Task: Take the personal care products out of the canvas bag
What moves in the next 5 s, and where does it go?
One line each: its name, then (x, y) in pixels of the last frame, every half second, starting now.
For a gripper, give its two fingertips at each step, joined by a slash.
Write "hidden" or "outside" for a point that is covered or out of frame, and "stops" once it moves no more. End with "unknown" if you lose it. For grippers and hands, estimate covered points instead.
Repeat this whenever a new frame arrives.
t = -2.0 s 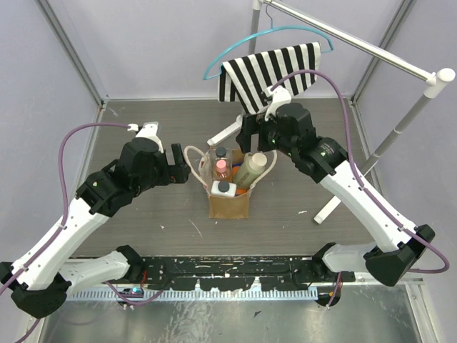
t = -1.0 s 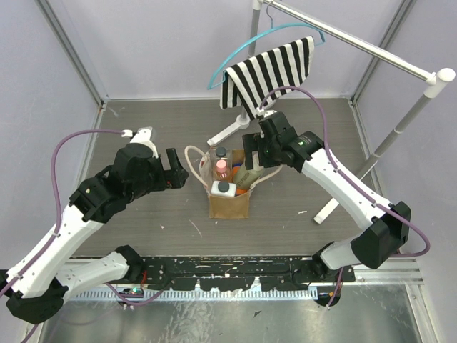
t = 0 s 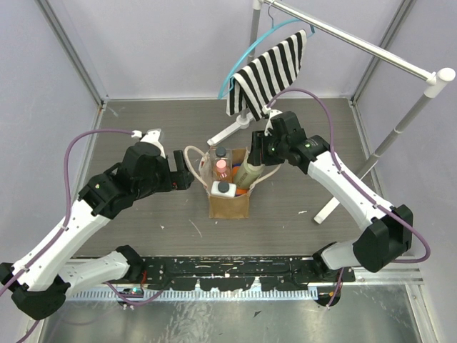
green bottle with cream cap: (248, 172) (250, 165) (255, 132) (287, 151) (296, 179) stops
white bottle with black cap: (224, 197) (224, 197) (224, 197) (224, 197) (224, 197) hidden hidden (220, 184) (184, 174) (165, 181) (172, 200)
robot's left gripper: (167, 179)/(193, 177) (169, 178)/(194, 176) (169, 178)/(194, 177) (174, 177)/(200, 175) (194, 174)/(220, 175) (213, 183)/(238, 190) (212, 187)/(235, 194) (209, 169)/(231, 176) (163, 142)/(191, 146) (147, 169)/(173, 173) (162, 188)/(186, 191)
robot's right gripper: (248, 161)/(262, 160) (246, 150)/(259, 147) (261, 115)/(277, 113) (283, 131)/(299, 130) (288, 164)/(303, 163) (286, 160)/(311, 161) (287, 157)/(315, 159) (273, 149)/(301, 149) (232, 155)/(258, 149) (208, 168)/(231, 158) (207, 174)/(230, 163)

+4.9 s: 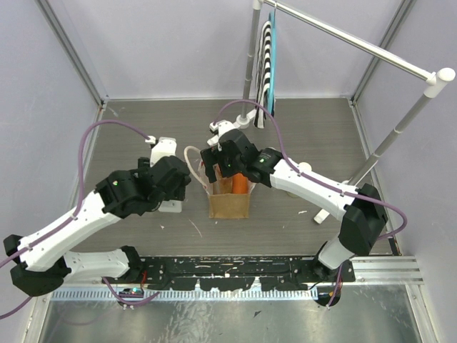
white bottle with black cap: (170, 199) (178, 205) stops
peach bottle with pink cap: (222, 178) (222, 178) (230, 168) (254, 153) (283, 173) (292, 202) (291, 212) stops
clear bottle with black cap: hidden hidden hidden (223, 161) hidden hidden hidden hidden hidden (211, 147) hidden
robot's left gripper: (156, 182)/(180, 184) (166, 194)/(189, 195) (167, 192)/(194, 193) (176, 161)/(206, 163) (207, 155)/(235, 162) (217, 156)/(242, 163) (213, 153)/(238, 156) (211, 157)/(235, 157) (213, 161)/(232, 162) (203, 147)/(226, 149) (157, 125)/(184, 123)
robot's right gripper: (207, 174)/(230, 163) (210, 175)/(232, 164) (215, 176)/(229, 170) (235, 144)/(253, 138) (282, 156)/(301, 152) (285, 187)/(303, 183) (283, 198)/(300, 195) (282, 200)/(299, 198) (275, 200)/(302, 197) (254, 175)/(283, 168) (224, 175)/(249, 163)

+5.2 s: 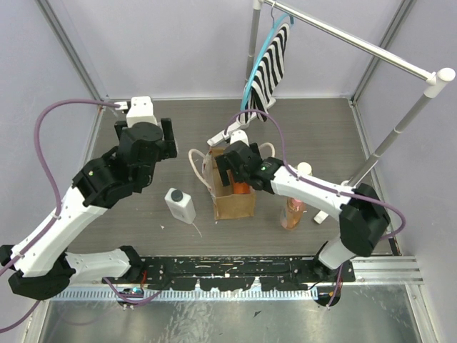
clear bottle with black cap: hidden hidden (165, 182) (168, 191) stops
orange bottle with blue top: (239, 179) (241, 180) (241, 182) hidden hidden (212, 184) (212, 184) (212, 184) (212, 188) (210, 186) (209, 186)
robot's left gripper: (143, 136)/(170, 134) (150, 168)/(174, 168) (149, 176)/(172, 175) (154, 186)/(177, 184) (151, 182)/(178, 180) (149, 179)/(177, 176) (150, 179)/(177, 176) (156, 174)/(184, 172) (167, 167)/(194, 165) (165, 161)/(192, 159) (172, 167)/(199, 167)
robot's right gripper: (225, 176)/(249, 167) (222, 189)/(245, 180) (229, 207)/(251, 197) (234, 209)/(245, 203) (223, 182)/(235, 176) (225, 161)/(227, 160) (214, 181)/(227, 172) (215, 194)/(228, 177) (202, 196)/(213, 178) (199, 184)/(201, 181) (208, 176)/(212, 171)

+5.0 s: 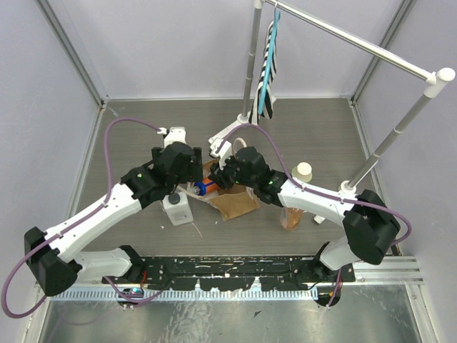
orange bottle with blue top: (208, 186) (209, 185) (209, 184) (210, 184) (206, 192) (204, 193) (202, 193) (202, 190) (202, 185) (219, 169) (244, 151)
brown canvas bag: (227, 189) (227, 189) (227, 189) (224, 190) (212, 192) (210, 191) (208, 191) (208, 191) (210, 191) stops
robot's left gripper: (172, 168)/(199, 168) (163, 172)/(191, 170) (176, 177)/(179, 177) (185, 165)/(185, 165) (187, 161)/(187, 161) (189, 161)/(189, 161) (188, 160)/(188, 160) (184, 157)/(184, 157) (191, 160)/(191, 160) (191, 162)/(191, 162) (191, 170)/(191, 170)
robot's right gripper: (209, 177)/(212, 171) (215, 177)/(220, 171) (218, 177)/(223, 170) (213, 185)/(222, 173) (202, 197)/(207, 182) (187, 199)/(191, 184) (183, 196)/(188, 180) (180, 189)/(184, 177) (191, 177)/(195, 170) (208, 159)/(214, 152) (237, 132)/(245, 126)

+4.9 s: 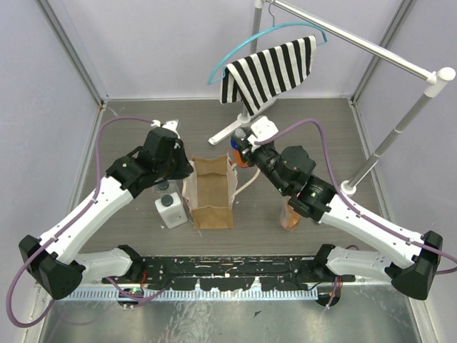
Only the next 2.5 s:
orange bottle with blue top: (241, 152) (263, 147) (270, 163) stops
robot's left gripper: (191, 170)/(191, 170) (191, 172)/(192, 172) (187, 175)/(198, 175) (184, 176)/(201, 175) (179, 179)/(202, 178) (162, 170)/(189, 168)
robot's right gripper: (234, 134)/(242, 128) (260, 120)/(269, 116) (268, 145)/(276, 143) (267, 150)/(275, 148) (260, 147)/(283, 142) (260, 110)/(288, 107)

